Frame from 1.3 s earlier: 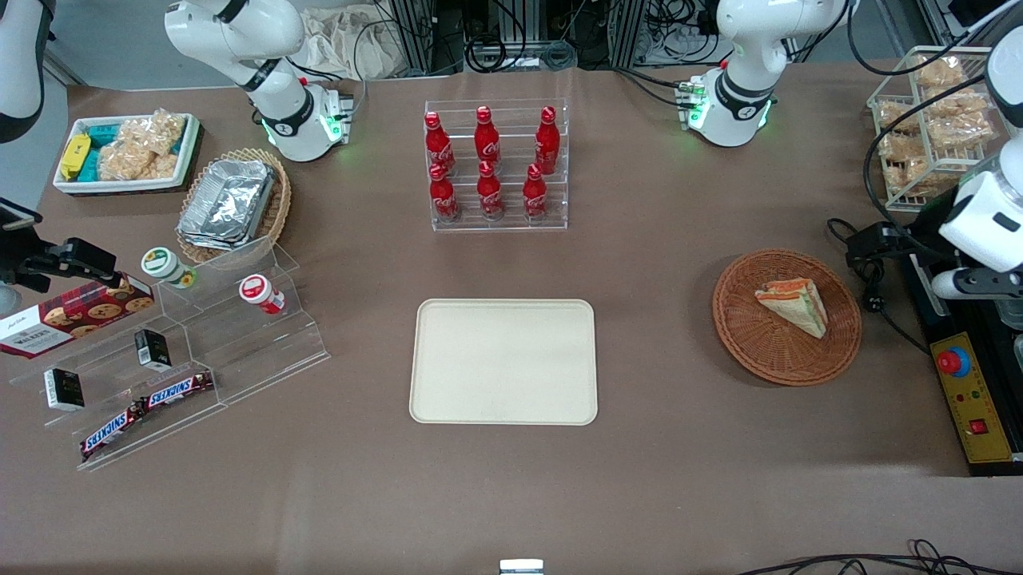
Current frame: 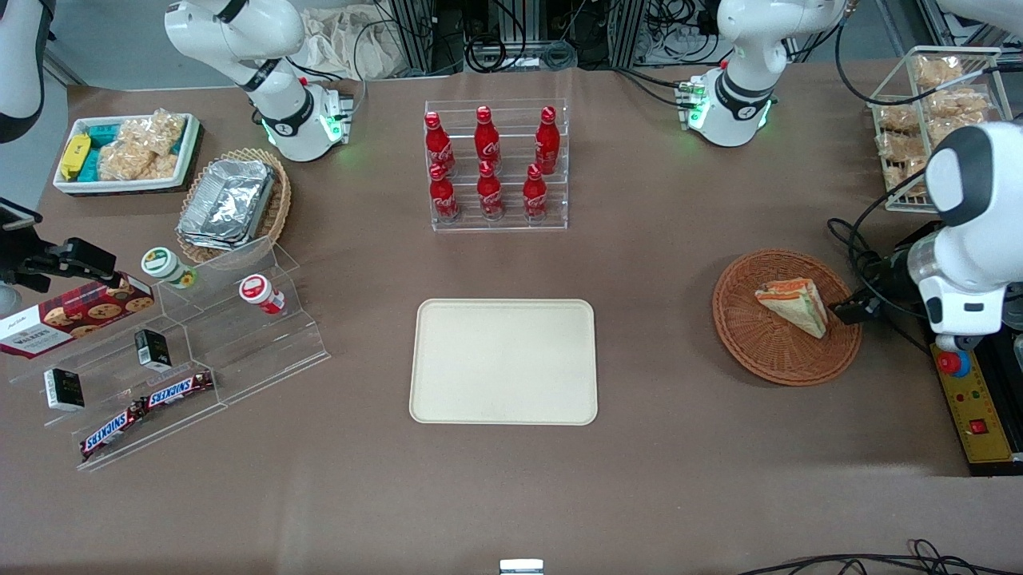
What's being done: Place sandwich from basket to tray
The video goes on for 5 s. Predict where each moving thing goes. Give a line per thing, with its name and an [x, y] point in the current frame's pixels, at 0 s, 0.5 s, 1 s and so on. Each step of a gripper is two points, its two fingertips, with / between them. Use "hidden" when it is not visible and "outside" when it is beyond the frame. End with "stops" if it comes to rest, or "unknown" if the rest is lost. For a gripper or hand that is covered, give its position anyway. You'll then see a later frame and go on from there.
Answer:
triangular sandwich: [796, 303] [796, 303] [796, 303] [797, 302] [807, 300] [826, 306] [705, 313] hidden hidden hidden hidden
gripper: [843, 317]/[876, 280] [827, 319]/[844, 282] [812, 318]/[826, 279] [802, 312]/[815, 276] [816, 308]/[822, 294] [838, 305]/[842, 299] [717, 307]/[725, 304] [594, 324]/[602, 324] [572, 347]/[580, 347] [556, 349]/[592, 350] [636, 339]/[688, 329]

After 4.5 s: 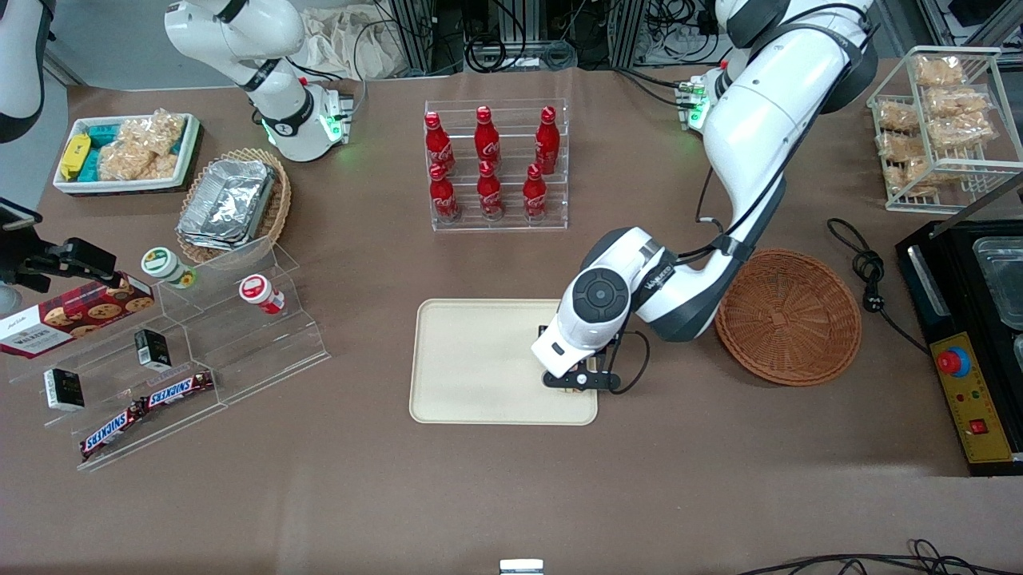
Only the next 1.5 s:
gripper: [557, 349]/[591, 350] [631, 341]/[683, 332] [711, 304]/[766, 292] [779, 311]/[837, 298]

